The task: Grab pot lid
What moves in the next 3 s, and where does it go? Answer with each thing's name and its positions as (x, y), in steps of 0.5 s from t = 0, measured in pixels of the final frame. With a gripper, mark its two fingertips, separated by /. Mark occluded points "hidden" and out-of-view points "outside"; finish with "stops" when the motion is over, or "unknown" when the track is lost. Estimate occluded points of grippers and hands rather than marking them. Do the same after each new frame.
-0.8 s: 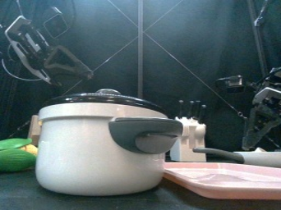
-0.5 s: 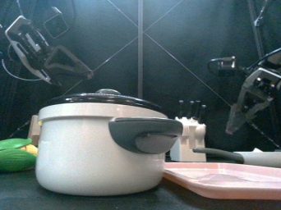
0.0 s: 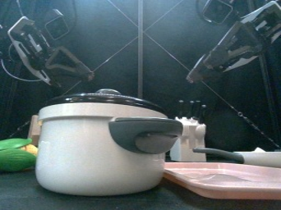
left gripper: (92, 77)/(61, 86) (91, 83)/(57, 92) (89, 87)/(54, 95) stops
right gripper: (188, 79)/(192, 81) (147, 84)/(145, 88) (121, 77)/(113, 91) (110, 82)/(103, 92) (106, 90)/(99, 93) (104, 91)/(96, 93) (103, 91)/(96, 93)

